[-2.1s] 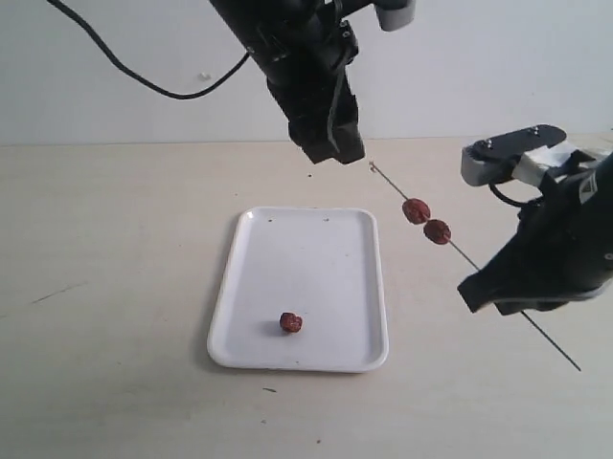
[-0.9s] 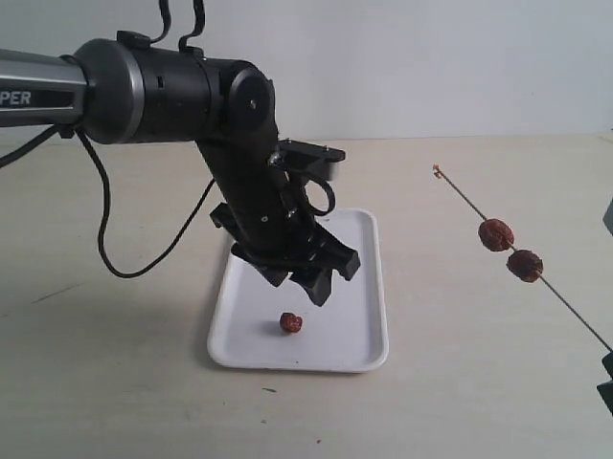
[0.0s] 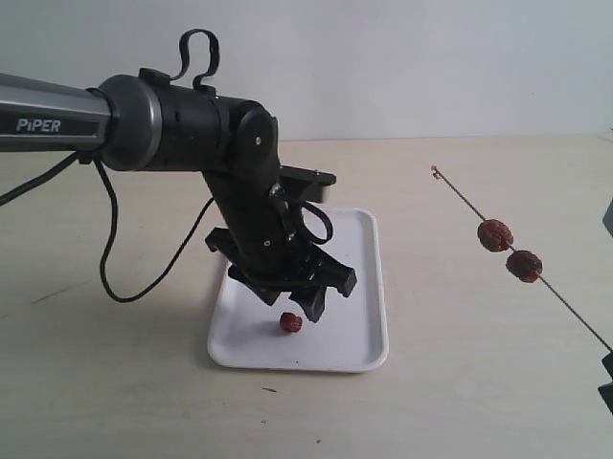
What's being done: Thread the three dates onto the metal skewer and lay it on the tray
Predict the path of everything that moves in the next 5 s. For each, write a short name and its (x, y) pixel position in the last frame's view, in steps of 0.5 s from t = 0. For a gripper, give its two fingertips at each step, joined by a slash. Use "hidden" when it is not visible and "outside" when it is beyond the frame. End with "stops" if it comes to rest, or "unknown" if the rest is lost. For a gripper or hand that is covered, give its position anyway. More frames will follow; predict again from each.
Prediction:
robot's left gripper: (277, 301)/(321, 317) (277, 300)/(323, 314) (281, 294)/(326, 308) (258, 333)/(303, 349) (265, 320)/(310, 335) (264, 320)/(308, 336) (268, 307)/(313, 323) (267, 316)/(312, 332) (274, 320)/(305, 332) stops

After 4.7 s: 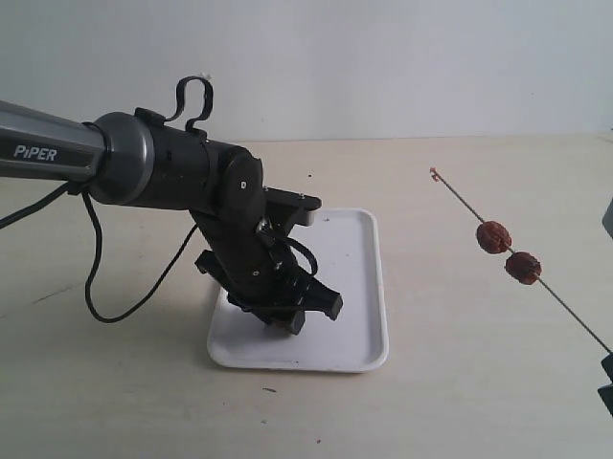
metal skewer: (570, 311) (570, 311) (570, 311) (571, 318) (575, 335) (574, 351) (568, 379) (560, 381) (557, 374) stops
small red date: (285, 323) (285, 323) (285, 323) hidden hidden hidden (272, 325) (273, 328) stops
red date: (493, 237) (493, 237) (493, 237) (494, 245) (496, 262) (492, 278) (480, 307) (471, 308) (468, 300) stops
red date: (523, 268) (523, 268) (523, 268) (524, 276) (527, 292) (524, 308) (515, 337) (506, 339) (503, 331) stops
robot's left gripper: (275, 322)/(303, 333) (275, 323)/(302, 334) (275, 324)/(302, 334) (275, 323)/(301, 335) (275, 322)/(301, 334) (277, 295)/(296, 315) (289, 260)/(287, 290) (253, 300)/(266, 326) (244, 308)/(288, 322) (244, 332)/(293, 337) (247, 338)/(295, 342)
robot's right gripper: (608, 378)/(610, 377) (608, 378)/(610, 377) (608, 378)/(610, 377) (609, 383)/(611, 382) outside outside outside (611, 453)/outside (607, 443)/(608, 441) stops

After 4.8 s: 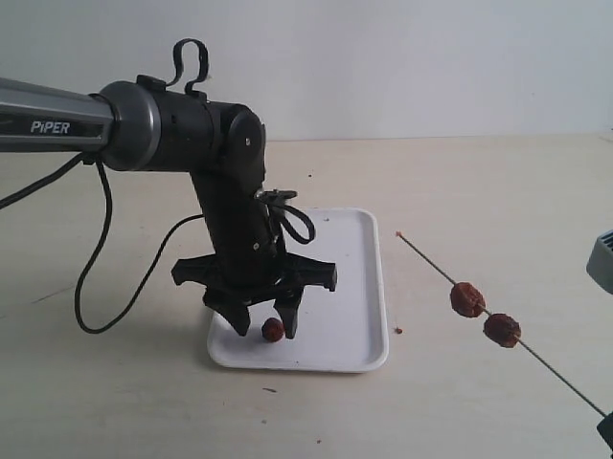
metal skewer: (556, 373) (556, 371) (555, 368) (555, 368) (555, 367) (549, 381) (532, 410) (503, 424) (474, 425) (464, 421) (466, 421)
small red date: (273, 330) (271, 330) (269, 331) (269, 331) (269, 331) hidden hidden (297, 287) (306, 294) stops
red date: (467, 299) (467, 297) (466, 295) (466, 294) (466, 293) (460, 309) (442, 341) (415, 357) (386, 361) (376, 359) (376, 358)
red date: (502, 330) (501, 327) (500, 325) (500, 324) (500, 323) (494, 338) (478, 369) (449, 384) (421, 387) (411, 384) (413, 384)
robot's left gripper: (247, 331)/(295, 335) (247, 340)/(295, 343) (257, 338)/(287, 340) (257, 338)/(287, 340) (258, 338)/(285, 340) (266, 322)/(284, 330) (302, 254)/(302, 271) (304, 291)/(291, 307) (315, 294)/(299, 309) stops
robot's right gripper: (606, 443)/(608, 442) (604, 441)/(606, 440) (602, 438)/(604, 436) (602, 437)/(603, 435) (601, 436)/(603, 434) (602, 449)/(604, 448) outside outside outside outside outside

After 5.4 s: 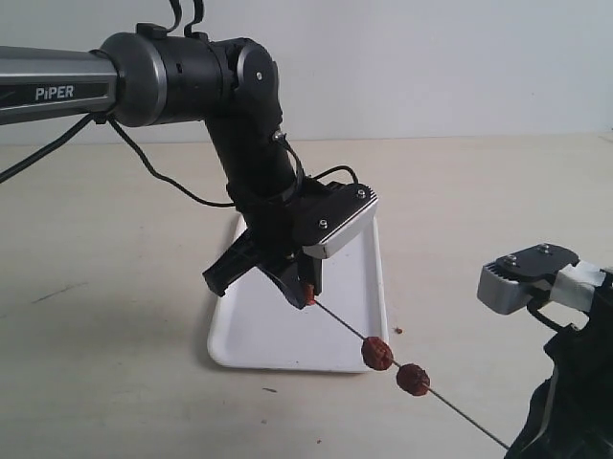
metal skewer: (465, 416) (464, 410) (457, 415) (446, 384) (434, 353) (429, 331) (423, 300) (391, 218) (351, 251) (310, 285) (315, 286)
small red date: (306, 294) (306, 294) (306, 295) (327, 294) (347, 293) (362, 282) (372, 258) (374, 185) (343, 219) (313, 254) hidden
red date: (376, 353) (375, 345) (369, 348) (367, 332) (366, 315) (379, 301) (388, 274) (381, 202) hidden hidden hidden
red date: (413, 380) (411, 372) (403, 376) (394, 351) (385, 327) (400, 317) (403, 288) hidden hidden hidden hidden
robot's left gripper: (315, 294)/(298, 308) (316, 294)/(298, 308) (318, 295)/(301, 309) (336, 299)/(319, 314) (354, 292)/(334, 312) (383, 263)/(355, 303) (368, 224)/(355, 276) (249, 186)/(249, 187) (213, 169)/(214, 169) (205, 182)/(206, 182) (205, 182)/(206, 182)
robot's right gripper: outside outside outside (450, 387)/(452, 386) (444, 375)/(446, 374) (437, 358)/(439, 357) (431, 329)/(433, 328) (402, 265)/(404, 265) (326, 325)/(327, 325) (302, 315)/(304, 316) (290, 314)/(317, 325)

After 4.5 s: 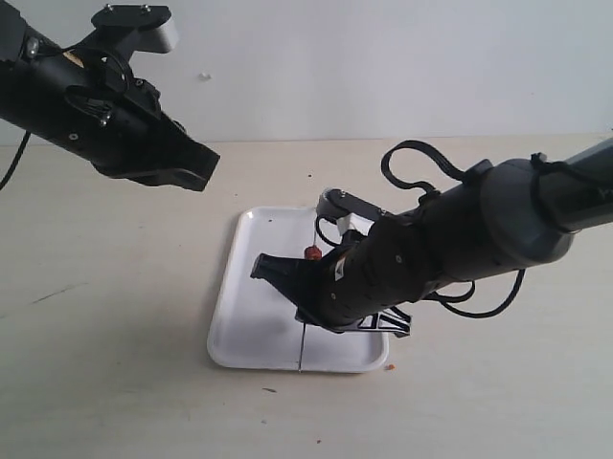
metal skewer: (310, 285) (315, 286) (319, 287) (322, 290) stops
robot's left gripper: (205, 182)/(206, 182) (205, 182)/(206, 182) (205, 184)/(206, 184) (204, 187)/(205, 187) (197, 186)/(198, 186) (32, 177)/(33, 177) (1, 279)/(1, 280) stops
robot's right gripper: (302, 315)/(304, 316) (290, 314)/(317, 325) (284, 314)/(325, 330) (282, 316)/(325, 328) (302, 303)/(345, 307) (521, 217)/(522, 217) outside outside outside outside outside

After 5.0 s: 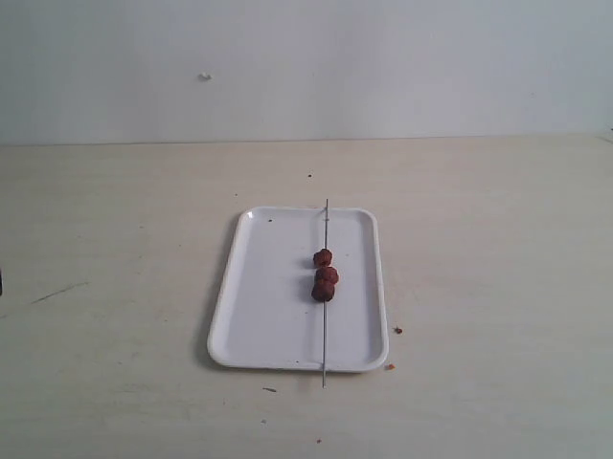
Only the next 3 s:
robot's left gripper: (1, 280)/(2, 281) outside outside outside outside stops

